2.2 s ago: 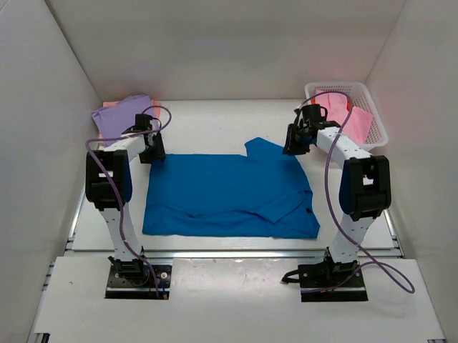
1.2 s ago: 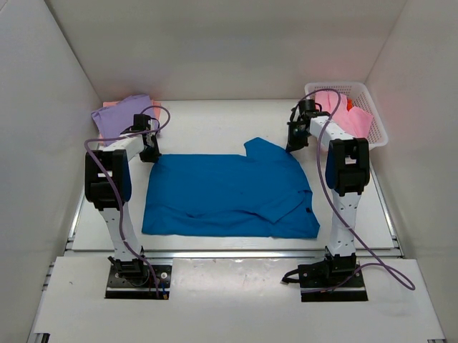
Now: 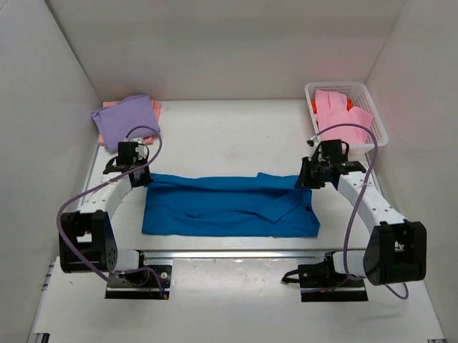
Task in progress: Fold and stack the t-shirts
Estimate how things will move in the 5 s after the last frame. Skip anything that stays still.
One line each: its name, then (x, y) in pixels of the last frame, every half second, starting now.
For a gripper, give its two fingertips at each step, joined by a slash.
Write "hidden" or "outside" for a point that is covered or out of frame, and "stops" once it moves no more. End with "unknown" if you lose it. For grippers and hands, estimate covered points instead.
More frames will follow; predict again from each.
blue t-shirt: (230, 206) (230, 208) (230, 210) (230, 210) (230, 210) (228, 197) (236, 189) (240, 179) (240, 174) stops
robot's left gripper: (147, 181)/(147, 181) (146, 191)/(147, 191) (137, 200)/(148, 197) (147, 182)/(155, 180) (166, 197)/(170, 196) (187, 200)/(188, 200) (216, 226)/(217, 226) (215, 182)/(216, 182) (203, 214)/(204, 213) (199, 189)/(203, 187) (190, 182)/(193, 180)
robot's right gripper: (296, 185)/(296, 185) (299, 194)/(299, 194) (297, 207)/(298, 207) (294, 205)/(294, 205) (283, 213)/(283, 213) (268, 191)/(268, 191) (257, 136)/(257, 136) (260, 168)/(260, 168) (229, 210)/(229, 210) (211, 223)/(211, 223) (204, 220)/(204, 220)

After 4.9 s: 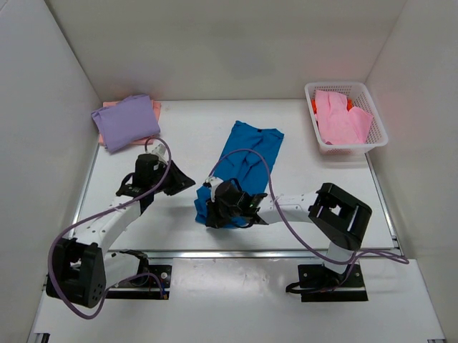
blue t-shirt: (240, 174) (240, 173) (238, 187) (237, 184) (234, 176) (231, 174) stops
robot's left gripper: (191, 184)/(194, 181) (186, 182)/(190, 179) (205, 165)/(208, 165) (233, 167)/(235, 166) (235, 140)/(236, 139) (214, 139)/(216, 138) (220, 131)/(223, 130) (201, 156)/(206, 154) (201, 209)/(205, 207) (200, 222)/(204, 221) (193, 228)/(197, 227)
robot's right gripper: (206, 223)/(206, 223) (199, 219)/(199, 219) (237, 252)/(237, 252) (246, 247)/(246, 247) (229, 228)/(229, 228) (234, 226)/(234, 226) (241, 231)/(241, 231) (242, 225)/(243, 224) (242, 231)/(242, 231) (240, 232)/(240, 232) (248, 235)/(248, 235)

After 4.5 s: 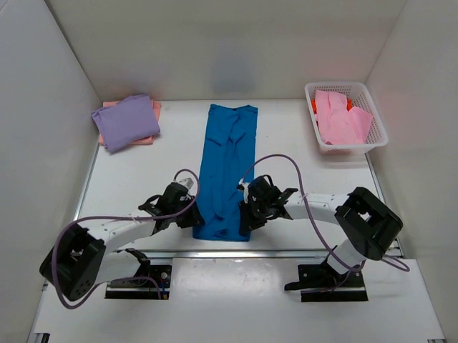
blue t-shirt: (226, 173) (228, 175) (230, 177) (230, 177) (229, 180) (229, 172) (230, 161) (230, 159) (230, 163) (231, 174) (234, 189)
robot's left gripper: (200, 222)/(204, 221) (193, 228)/(197, 227) (197, 222)/(204, 222) (201, 239)/(208, 238) (204, 241)/(204, 241) (199, 249)/(199, 249) (202, 169)/(207, 168) (191, 173)/(202, 168) (206, 198)/(213, 193) (204, 216)/(205, 216) (205, 227)/(205, 227)
robot's right gripper: (240, 232)/(240, 232) (248, 235)/(248, 235) (256, 228)/(263, 227) (254, 240)/(261, 241) (256, 240)/(256, 240) (260, 251)/(260, 251) (254, 168)/(255, 168) (263, 175)/(269, 176) (251, 195)/(255, 197) (257, 217)/(257, 217) (262, 230)/(262, 230)

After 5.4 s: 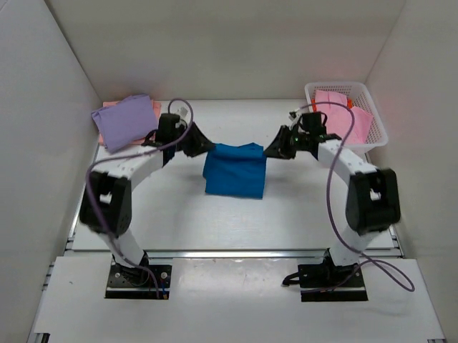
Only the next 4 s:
blue t-shirt: (235, 170) (235, 170) (235, 170) (235, 170) (206, 153) (174, 119) (150, 114) (134, 105) (127, 106)
robot's left gripper: (208, 150)/(214, 145) (193, 162)/(209, 152) (198, 159)/(219, 157) (215, 165)/(216, 165) (190, 146)/(191, 146) (162, 103)/(164, 103) (134, 97)/(136, 97) (115, 91)/(117, 90) (103, 96)/(104, 95)
robot's right gripper: (265, 154)/(266, 155) (271, 152)/(278, 155) (275, 161)/(282, 164) (277, 162)/(282, 164) (279, 160)/(283, 162) (270, 155)/(274, 156) (262, 161)/(265, 162) (257, 166)/(260, 167) (255, 164)/(258, 166)

